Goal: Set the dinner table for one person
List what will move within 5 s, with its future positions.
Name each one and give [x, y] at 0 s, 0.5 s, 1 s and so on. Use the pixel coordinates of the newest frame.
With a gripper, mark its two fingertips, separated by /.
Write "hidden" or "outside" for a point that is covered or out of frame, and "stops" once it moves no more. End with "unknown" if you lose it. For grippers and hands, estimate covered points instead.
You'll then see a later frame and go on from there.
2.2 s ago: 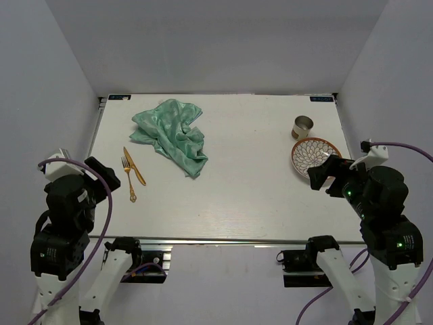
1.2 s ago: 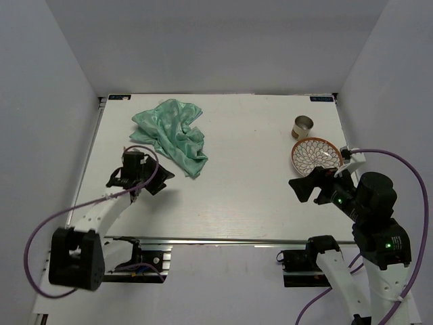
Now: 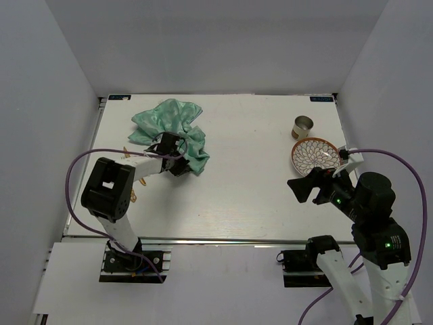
green satin placemat: [172, 133] [170, 135] [169, 138] [168, 139] [168, 139] [168, 139] [180, 142] [201, 148] [211, 151] [213, 152] [216, 151]
robot's left gripper: [189, 170]/[189, 170] [177, 169]/[177, 169] [166, 177]/[166, 177] [166, 177]/[166, 177] [169, 177]/[169, 177] [170, 177]/[170, 177] [172, 176]/[172, 176] [183, 172]/[183, 172] [179, 170]/[179, 170] [177, 168]/[177, 168] [177, 167]/[177, 167]
robot's right gripper: [289, 180]/[309, 176] [272, 174]/[289, 172] [225, 144]/[238, 148] [203, 140]/[212, 142] [203, 133]/[210, 135] [206, 135]/[206, 135] [226, 146]/[226, 146] [256, 164]/[270, 168] [264, 176]/[281, 181] [268, 176]/[279, 184] [272, 177]/[272, 177]

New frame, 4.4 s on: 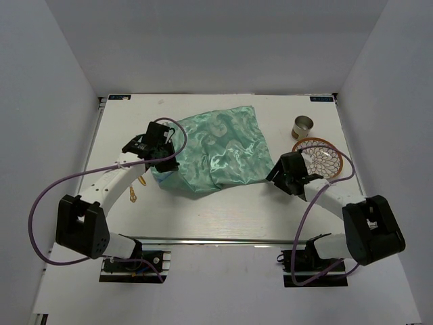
green satin placemat: [213, 152] [216, 151] [223, 161] [236, 179] stops
robot's left gripper: [177, 168]/[177, 168] [177, 168]/[177, 168] [165, 148]/[165, 148] [163, 137]/[166, 136] [171, 200]/[184, 187] [160, 213]/[176, 197] [159, 199]/[175, 183] [182, 226]/[199, 210] [180, 226]/[193, 212] [186, 222]/[189, 219] [185, 191]/[185, 191]
robot's right gripper: [268, 177]/[281, 185] [271, 176]/[272, 178] [281, 153]/[281, 153] [285, 155]/[285, 155] [285, 173]/[285, 173] [287, 171]/[287, 171] [289, 171]/[289, 171] stops

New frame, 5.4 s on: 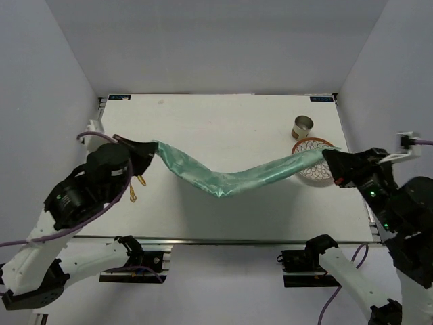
green satin placemat: [235, 174] [220, 168] [223, 119] [217, 113] [218, 144] stops
robot's left gripper: [157, 143]/[157, 143] [170, 96]/[170, 96] [160, 70]/[160, 70] [149, 111]/[149, 111] [135, 169]/[151, 153] [163, 149]/[181, 140] [164, 159]/[182, 152] [148, 140]/[168, 129] [140, 167]/[162, 160] [146, 171]/[167, 166] [148, 171]/[169, 166]
robot's right gripper: [324, 148]/[324, 148] [291, 124]/[291, 124] [279, 71]/[279, 71] [276, 112]/[276, 112] [268, 162]/[285, 164] [255, 151]/[273, 153] [249, 150]/[268, 151] [279, 137]/[299, 146] [306, 176]/[319, 193] [312, 177]/[318, 195] [316, 175]/[319, 187]

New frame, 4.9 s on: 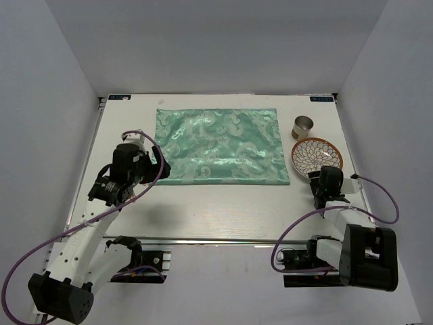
flower-patterned plate: [317, 159] [317, 160] [316, 164] [300, 153] [256, 131] [222, 129] [215, 142] [215, 142] [219, 141] stops
robot's left gripper: [148, 171]/[169, 166] [148, 171]/[169, 166] [147, 171]/[169, 167] [142, 173]/[164, 166] [128, 180]/[149, 169] stops
robot's right gripper: [314, 173]/[319, 188] [317, 179]/[317, 181] [319, 185]/[319, 185] [319, 175]/[319, 175] [265, 141]/[265, 141] [240, 138]/[240, 138] [236, 147]/[236, 147] [236, 146]/[236, 146] [239, 145]/[239, 145] [232, 135]/[243, 144] [275, 99]/[291, 111]

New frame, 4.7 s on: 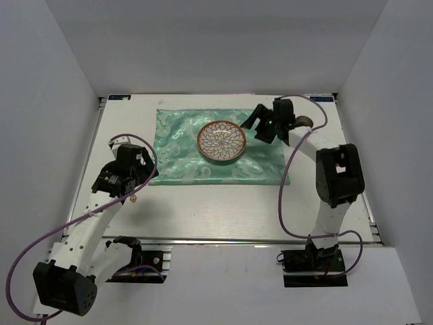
metal cup: [302, 128] [302, 128] [302, 128] [293, 124] [267, 108] [261, 110] stops
robot's left gripper: [130, 180]/[152, 170] [129, 179]/[151, 170] [129, 180]/[151, 170] [130, 179]/[152, 170] [130, 179]/[152, 170] [130, 179]/[152, 170] [130, 180]/[152, 171] [129, 170]/[149, 160] [132, 180]/[148, 169] [132, 178]/[145, 169] [138, 172]/[140, 170]
robot's right gripper: [242, 126]/[256, 136] [298, 109]/[314, 120] [306, 122]/[319, 131] [311, 130]/[311, 130] [275, 107]/[275, 107] [272, 111]/[272, 111] [263, 100]/[280, 107] [266, 119]/[285, 123] [259, 152]/[275, 152] stops

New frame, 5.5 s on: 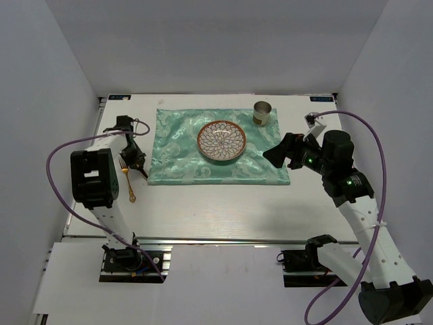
gold knife: [137, 161] [135, 136] [221, 142] [264, 155] [268, 155] stops
robot's left gripper: [139, 168]/[141, 167] [137, 141]/[140, 139] [219, 147]/[222, 146] [266, 162]/[269, 161] [269, 160]/[272, 159] [270, 164]/[273, 163] [268, 163]/[273, 162] [265, 162]/[275, 159] [205, 127]/[225, 119] [113, 179]/[132, 166] [119, 189]/[131, 179]
robot's right gripper: [264, 153]/[281, 151] [265, 153]/[282, 151] [280, 144]/[299, 147] [296, 141]/[317, 147] [296, 145]/[317, 150] [294, 148]/[316, 152] [293, 148]/[315, 153] [293, 149]/[315, 152] [288, 151]/[308, 153] [278, 158]/[297, 158] [272, 162]/[289, 161]

